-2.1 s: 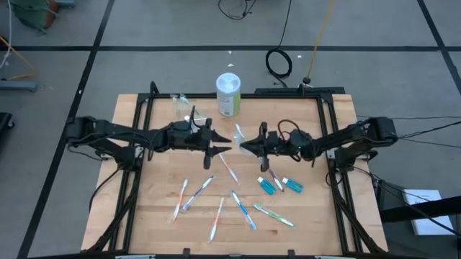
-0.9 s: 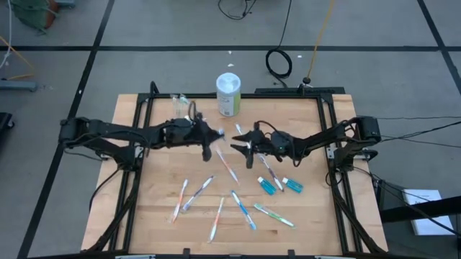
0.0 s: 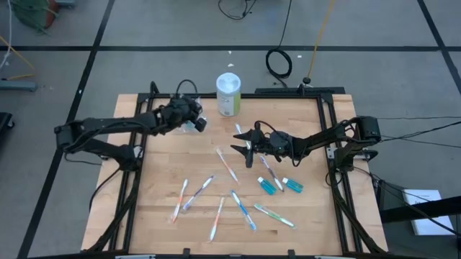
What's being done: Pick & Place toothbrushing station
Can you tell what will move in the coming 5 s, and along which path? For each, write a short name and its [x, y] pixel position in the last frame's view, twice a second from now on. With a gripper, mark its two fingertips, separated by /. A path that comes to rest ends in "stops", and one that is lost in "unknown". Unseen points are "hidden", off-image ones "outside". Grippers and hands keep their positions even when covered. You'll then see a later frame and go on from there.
orange wrapped toothbrush: [179, 201] [179, 201] [179, 201] [179, 201] [179, 201] [179, 201] hidden [207, 114] [204, 102] [204, 106] [204, 108]
robot's left gripper: [200, 106]/[201, 107] [194, 103]/[200, 108] [189, 123]/[195, 130] [179, 172]/[184, 178] [180, 190]/[185, 196] [181, 190]/[183, 195] [201, 163]/[202, 165] [209, 109]/[210, 110] [206, 93]/[208, 94] [208, 99]/[210, 100] [204, 105]/[208, 109]
robot's right gripper: [230, 144]/[233, 136] [230, 144]/[233, 136] [230, 144]/[233, 136] [230, 145]/[233, 136] [230, 144]/[233, 136] [231, 140]/[234, 132] [231, 142]/[234, 134] [231, 150]/[234, 143] [231, 155]/[234, 148] [231, 155]/[233, 147] [231, 152]/[233, 143]

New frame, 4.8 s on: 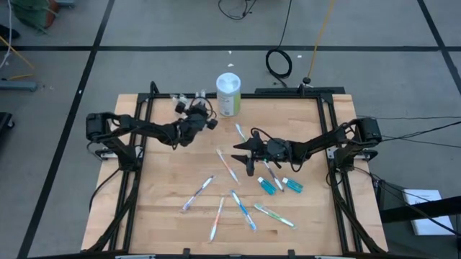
purple wrapped toothbrush: [197, 194] [197, 194] [197, 194] [197, 194] [198, 193] [200, 184] [199, 158] [186, 135] [183, 126] [181, 122] [176, 114]
robot's left gripper: [201, 102]/[205, 103] [202, 106]/[209, 110] [203, 155]/[205, 162] [197, 189]/[190, 193] [200, 197]/[194, 197] [205, 197]/[204, 197] [203, 153]/[203, 153] [189, 132]/[189, 132] [185, 122]/[185, 123] [183, 119]/[183, 119] [176, 109]/[177, 109]
robot's right gripper: [231, 154]/[233, 146] [231, 149]/[233, 141] [231, 148]/[233, 140] [232, 139]/[235, 131] [232, 139]/[235, 131] [232, 139]/[235, 131] [232, 139]/[235, 131] [232, 139]/[235, 131] [232, 139]/[235, 131] [233, 141]/[236, 134] [234, 142]/[237, 135]

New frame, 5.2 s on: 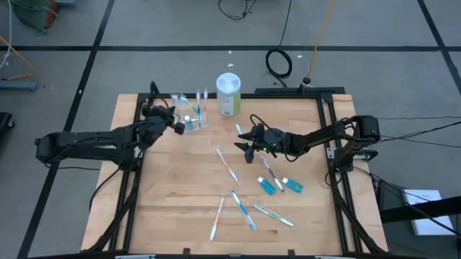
robot's left gripper: [175, 107]/[175, 107] [181, 103]/[182, 103] [181, 110]/[181, 110] [173, 110]/[174, 110] [171, 115]/[172, 116] [171, 115]/[172, 116] [169, 114]/[173, 117] [170, 115]/[178, 119] stops
robot's right gripper: [234, 142]/[238, 136] [234, 142]/[238, 136] [234, 143]/[237, 136] [234, 143]/[237, 137] [234, 143]/[237, 137] [234, 143]/[237, 137] [234, 143]/[237, 137] [234, 149]/[236, 142] [230, 167]/[231, 158] [263, 185]/[267, 177] [257, 179]/[261, 171]

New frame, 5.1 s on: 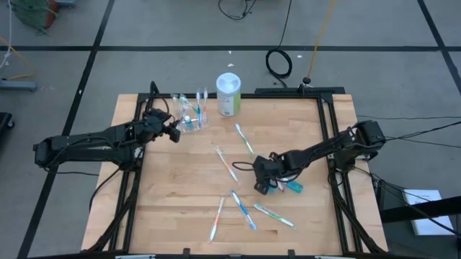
small teal mouthwash bottle: [267, 186] [268, 186] [268, 185] [230, 166] [233, 165] [235, 168] stops
robot's left gripper: [172, 116]/[179, 121] [172, 116]/[179, 120] [172, 116]/[179, 120] [190, 128]/[193, 136] [215, 150]/[213, 162] [232, 158]/[228, 168] [232, 162]/[227, 171] [233, 161]/[230, 165] stops
robot's right gripper: [258, 180]/[262, 172] [261, 182]/[264, 176] [255, 181]/[256, 178] [222, 163]/[222, 158] [224, 161]/[223, 157] [226, 165]/[225, 161] stops

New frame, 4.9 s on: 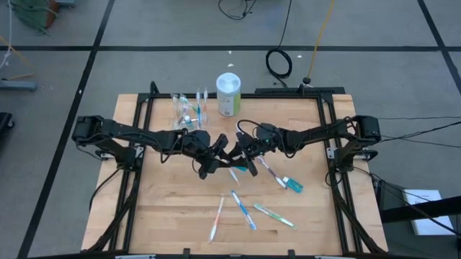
small teal mouthwash bottle: [237, 165] hidden hidden hidden hidden [192, 109] [190, 109] [189, 109] [190, 107] [192, 109] [192, 111]
small teal mouthwash bottle: [188, 123] [188, 123] [188, 123] hidden hidden [189, 123] [194, 119] [197, 117] stops
robot's left gripper: [233, 161]/[231, 164] [230, 157]/[228, 161] [223, 150]/[221, 154] [205, 129]/[205, 134] [195, 110]/[195, 115] [190, 105]/[190, 109] [184, 105]/[184, 109] [183, 104]/[184, 108] [184, 104]/[185, 108] [185, 107]/[186, 110] [188, 108]/[189, 111]

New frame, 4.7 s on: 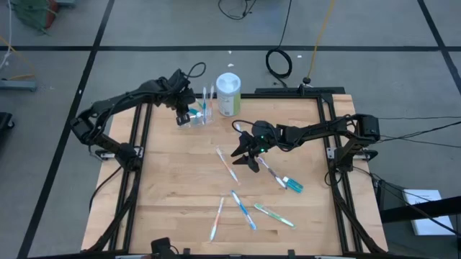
green wrapped toothbrush: [244, 140] [244, 140] [244, 140] [244, 140] [244, 140] [244, 139] [241, 137] [228, 145] [226, 156] [224, 161] [224, 161]
robot's left gripper: [187, 107]/[188, 110] [187, 107]/[188, 111] [187, 103]/[189, 109] [181, 97]/[183, 103] [197, 120]/[199, 126] [194, 123]/[196, 130] [188, 118]/[191, 125] [192, 126]/[195, 133] [191, 125]/[191, 134] [206, 144]/[206, 152] [220, 155]/[219, 163]
robot's right gripper: [232, 163]/[231, 156] [232, 163]/[231, 156] [232, 163]/[231, 156] [232, 163]/[231, 156] [238, 169]/[237, 163] [241, 141]/[245, 135] [242, 142]/[244, 138] [227, 147]/[227, 146] [225, 160]/[225, 159] stops

